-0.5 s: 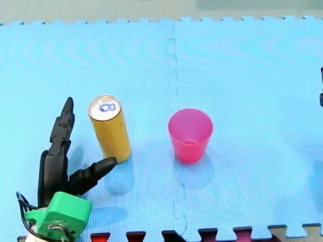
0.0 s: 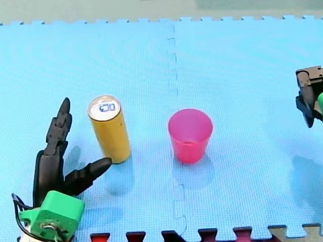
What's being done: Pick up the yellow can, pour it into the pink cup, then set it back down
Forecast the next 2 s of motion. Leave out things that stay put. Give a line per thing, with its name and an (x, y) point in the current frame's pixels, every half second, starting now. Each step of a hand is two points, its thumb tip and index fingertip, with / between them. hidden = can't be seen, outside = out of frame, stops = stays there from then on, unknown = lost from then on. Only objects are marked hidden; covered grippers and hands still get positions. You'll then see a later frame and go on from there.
left hand: (110, 161)/(67, 99) (108, 159)/(66, 97) (105, 157)/(64, 96) (102, 156)/(62, 95) (99, 155)/(61, 95)
right hand: (310, 126)/(311, 109) (297, 125)/(298, 108) (286, 125)/(287, 108) (276, 126)/(277, 109) (269, 127)/(271, 109)

